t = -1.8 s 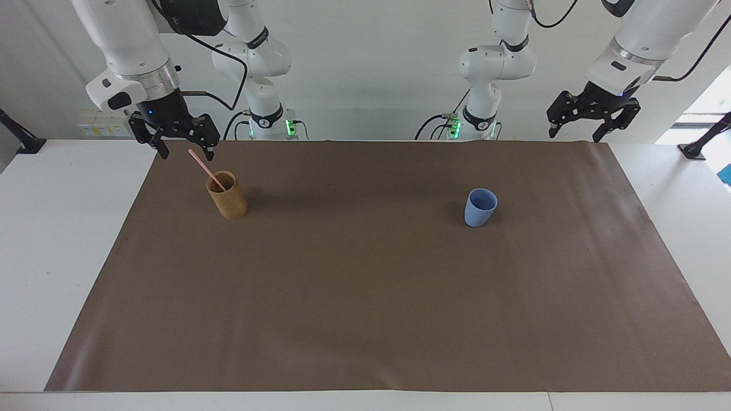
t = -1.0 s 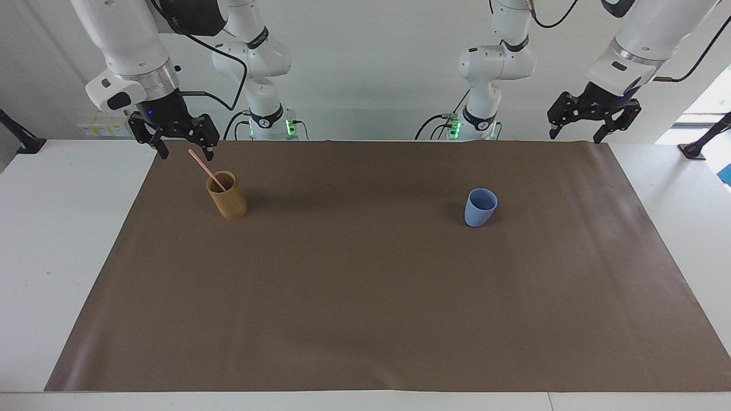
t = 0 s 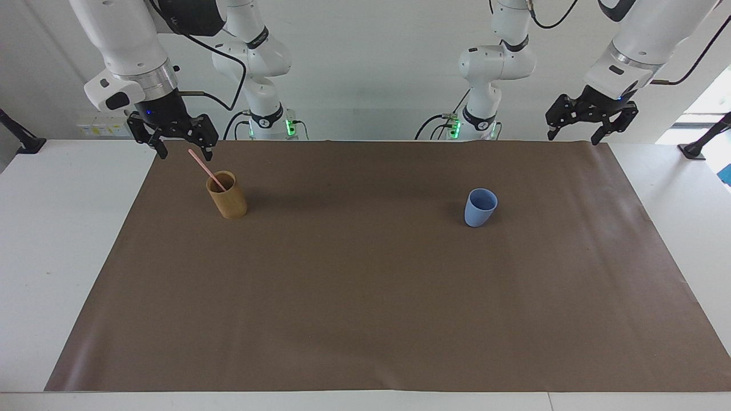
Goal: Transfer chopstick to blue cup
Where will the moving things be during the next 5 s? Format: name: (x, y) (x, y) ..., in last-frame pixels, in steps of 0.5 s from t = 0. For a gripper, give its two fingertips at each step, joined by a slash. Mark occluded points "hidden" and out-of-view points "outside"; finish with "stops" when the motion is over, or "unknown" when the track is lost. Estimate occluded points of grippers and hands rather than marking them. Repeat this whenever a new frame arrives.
blue cup: (480, 208) (480, 208) (480, 208) (480, 208) (480, 208) (480, 208) (469, 205) (409, 200) (373, 210) stops
robot's left gripper: (553, 138)/(594, 141) (536, 170)/(573, 173) (506, 194)/(538, 194) (491, 201)/(521, 201) (476, 205)/(504, 205) (485, 208)/(495, 208) (490, 207)/(492, 207) (416, 200)/(418, 200) (385, 210)/(386, 210) (387, 214)/(388, 214) (387, 217)/(403, 217)

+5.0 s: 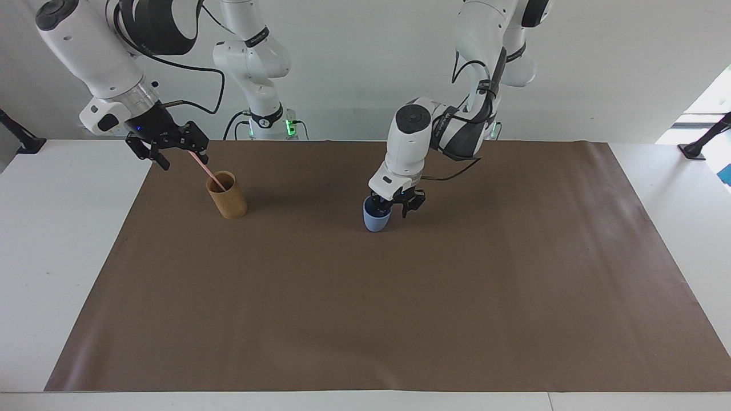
pink chopstick: (209, 172) (209, 172) (209, 172) (210, 172) (211, 172) (212, 173) (211, 170) (214, 163) (236, 159) (265, 160) (300, 164)
robot's left gripper: (386, 217)/(401, 217) (425, 209)/(458, 206) (496, 197)/(532, 197) (545, 190)/(582, 193) (560, 163)/(600, 167) (562, 146)/(603, 150) (562, 141)/(603, 145) stops
robot's right gripper: (169, 166)/(205, 161) (175, 163)/(206, 155) (179, 162)/(201, 154) (192, 162)/(203, 158) (199, 161)/(201, 160) (189, 157)/(192, 156) (198, 141)/(201, 141) (200, 135)/(202, 136) (224, 131)/(226, 132) (255, 134)/(256, 135) (282, 138)/(283, 140)

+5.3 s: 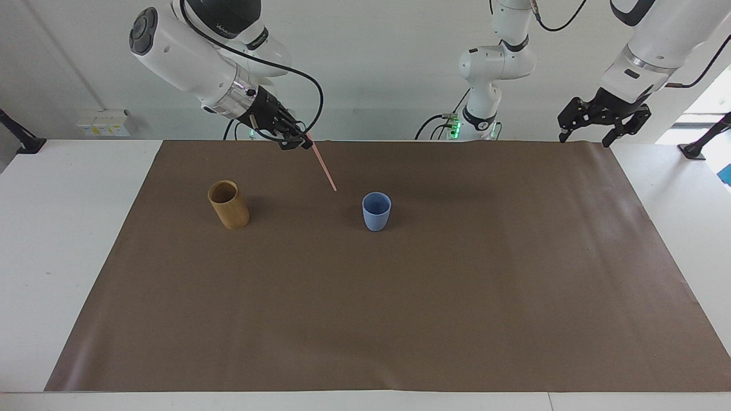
pink chopstick: (323, 166) (339, 166) (356, 170) (371, 175) (373, 179) (375, 184) stops
robot's right gripper: (309, 143)/(310, 145) (324, 145)/(325, 148) (363, 146)/(364, 148) (365, 159)/(366, 161) (366, 162)/(367, 164) (369, 166)/(370, 168) (366, 163)/(374, 175) (351, 150)/(370, 167) (310, 137)/(337, 149) (254, 140)/(290, 145) (212, 144)/(253, 144)

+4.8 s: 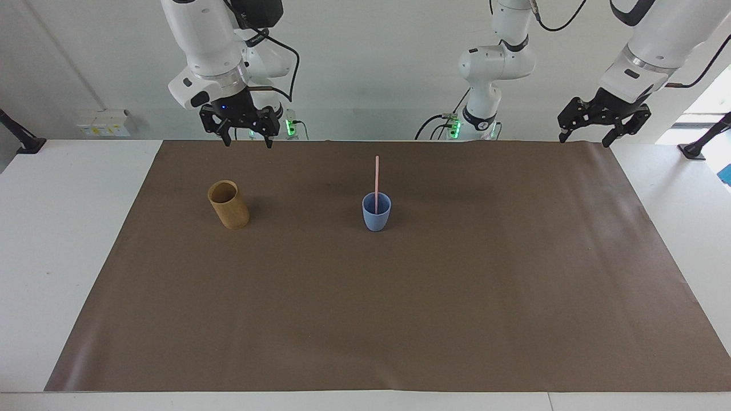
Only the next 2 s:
robot's right gripper: (232, 143)/(270, 145) (208, 145)/(250, 145) (209, 147)/(251, 146) (207, 153)/(249, 152) (194, 152)/(236, 153)

